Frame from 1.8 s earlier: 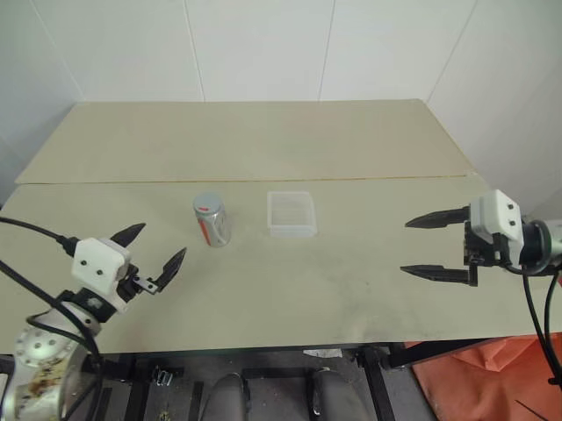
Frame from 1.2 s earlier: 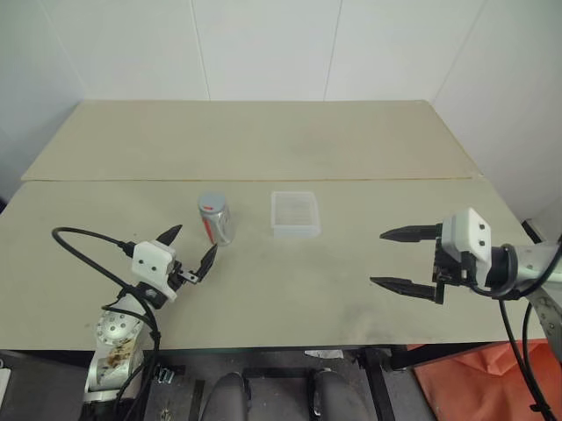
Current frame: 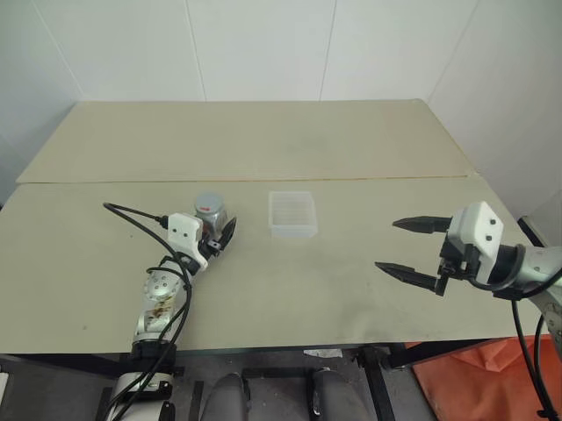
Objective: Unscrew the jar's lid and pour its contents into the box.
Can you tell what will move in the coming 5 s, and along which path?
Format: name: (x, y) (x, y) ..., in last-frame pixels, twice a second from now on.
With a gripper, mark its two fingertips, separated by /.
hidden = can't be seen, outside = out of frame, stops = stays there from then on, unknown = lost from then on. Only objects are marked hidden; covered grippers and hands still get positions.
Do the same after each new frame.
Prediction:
silver can-shaped jar: (213, 223) (235, 222) (259, 225) (273, 233) (273, 235) (274, 236) (274, 236) (273, 244) (276, 250) (280, 253) (284, 251)
gray lid with red mark: (208, 203) (232, 202) (256, 203) (272, 211) (273, 213) (274, 215) (274, 215) (273, 222) (276, 227) (280, 230) (285, 229)
left gripper: (201, 210)/(236, 217) (223, 209)/(252, 217) (247, 211)/(275, 223) (262, 218)/(290, 232) (262, 220)/(290, 235) (264, 222)/(292, 238) (264, 223)/(292, 239) (264, 228)/(291, 248) (268, 232)/(295, 251) (272, 234)/(300, 252) (276, 232)/(303, 251)
right gripper: (392, 224)/(374, 262) (334, 202)/(310, 236) (286, 187)/(257, 217) (274, 190)/(251, 213) (272, 189)/(254, 206) (275, 187)/(249, 215) (273, 196)/(252, 222) (267, 207)/(254, 234) (265, 208)/(267, 242) (273, 206)/(285, 247) (296, 195)/(288, 238)

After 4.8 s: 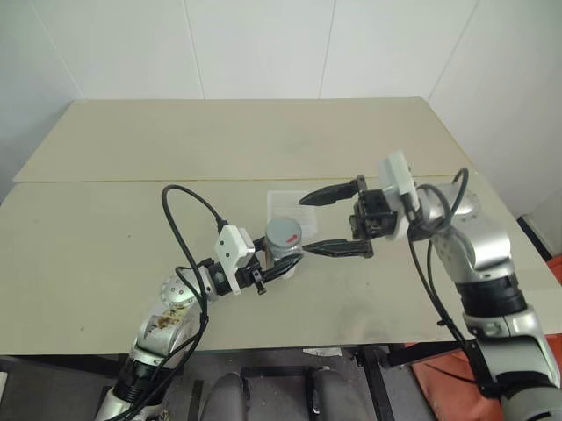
right gripper: (299, 202)/(302, 247) (293, 191)/(272, 229) (288, 201)/(267, 237) (304, 206)/(285, 241) (313, 201)/(295, 238) (289, 199)/(274, 242) (287, 202)/(275, 243) (289, 203)/(276, 243) (284, 199)/(270, 240) (283, 198)/(269, 239) (299, 203)/(288, 244)

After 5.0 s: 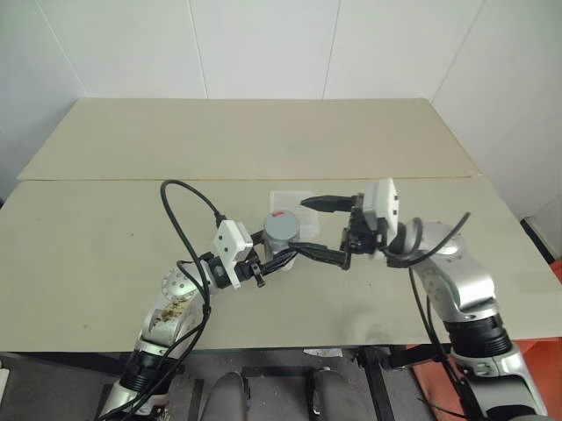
silver can-shaped jar: (281, 247) (284, 249) (286, 249) (286, 250) (286, 251) (287, 253) (287, 253) (287, 253) (287, 253) (278, 254) (268, 256)
gray lid with red mark: (282, 225) (284, 227) (287, 228) (287, 228) (287, 230) (288, 233) (289, 233) (288, 232) (291, 223) (297, 207) (304, 191)
left gripper: (273, 228)/(299, 248) (276, 229)/(304, 250) (278, 230)/(305, 251) (278, 230)/(305, 251) (279, 231)/(306, 252) (280, 233)/(307, 255) (280, 233)/(307, 255) (280, 233)/(307, 255) (280, 234)/(308, 256) (270, 236)/(298, 258) (261, 238)/(289, 259)
right gripper: (299, 203)/(288, 244) (297, 198)/(285, 241) (278, 200)/(268, 246) (289, 197)/(277, 240) (315, 200)/(305, 242) (316, 214)/(309, 258) (289, 208)/(282, 252) (284, 211)/(275, 250) (285, 206)/(279, 239) (295, 192)/(284, 219) (305, 178)/(289, 199)

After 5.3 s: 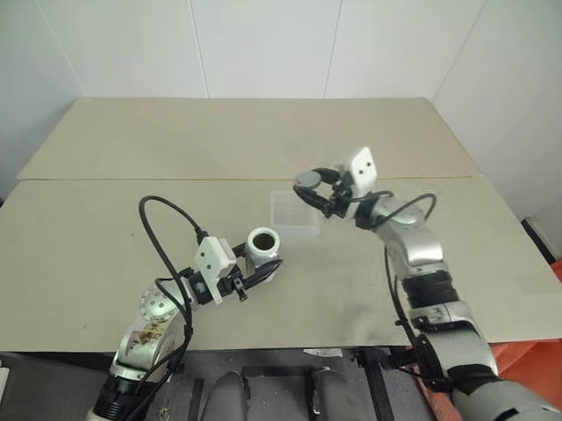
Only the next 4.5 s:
silver can-shaped jar: (263, 257) (257, 228) (246, 197) (262, 168) (297, 153) (291, 153) (250, 167) (241, 203) (237, 209) (232, 210)
gray lid with red mark: (307, 182) (362, 230) (373, 243) (375, 243) (378, 243) (378, 243) (378, 243) (373, 242) stops
left gripper: (255, 239)/(283, 261) (247, 213)/(275, 232) (239, 185)/(261, 205) (261, 160)/(270, 176) (303, 145)/(315, 150) (294, 147)/(308, 151) (239, 161)/(264, 167) (227, 195)/(255, 199) (219, 196)/(262, 208) (202, 225)/(237, 236)
right gripper: (311, 170)/(292, 187) (366, 218)/(345, 235) (380, 222)/(359, 249) (377, 220)/(357, 256) (380, 234)/(359, 270) (384, 231)/(360, 265) (368, 223)/(345, 257) (357, 230)/(335, 261) (360, 232)/(337, 263) (362, 232)/(340, 264)

